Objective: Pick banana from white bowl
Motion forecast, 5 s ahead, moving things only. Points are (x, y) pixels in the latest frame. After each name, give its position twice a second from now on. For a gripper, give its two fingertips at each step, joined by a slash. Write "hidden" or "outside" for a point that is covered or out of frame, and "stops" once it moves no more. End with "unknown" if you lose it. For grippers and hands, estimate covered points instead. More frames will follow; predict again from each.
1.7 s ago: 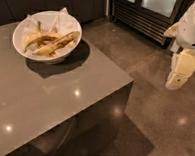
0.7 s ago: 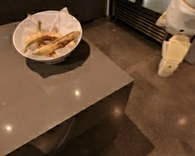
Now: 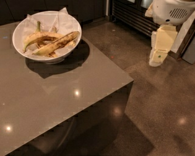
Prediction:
robot gripper: (154, 65)/(152, 63) (144, 55)/(141, 53) (133, 44)/(131, 43) (130, 41)/(127, 40) (120, 38)/(118, 37) (111, 35)/(109, 33) (105, 33)/(103, 32) (97, 31)/(95, 30) (86, 27)/(84, 26) (76, 25)/(74, 23) (66, 23)/(64, 21)

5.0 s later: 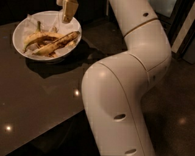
robot gripper: (66, 23)/(64, 21) (67, 28)/(65, 26) (68, 34)/(66, 31) (67, 37)/(64, 33) (65, 41)/(62, 35) (64, 45)/(60, 36) (63, 47)/(59, 38) (62, 48)/(58, 40) (61, 49)/(58, 41) (61, 49)/(58, 41) (59, 49)/(57, 42)

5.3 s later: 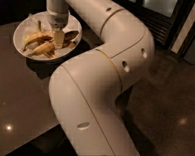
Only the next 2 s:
brown-spotted straight banana: (54, 44) (55, 46) (54, 47) (53, 47) (51, 48)
robot gripper: (58, 49)/(56, 42) (60, 51)/(58, 43) (60, 52)/(58, 44) (59, 53)/(57, 45) (57, 54)/(56, 46)

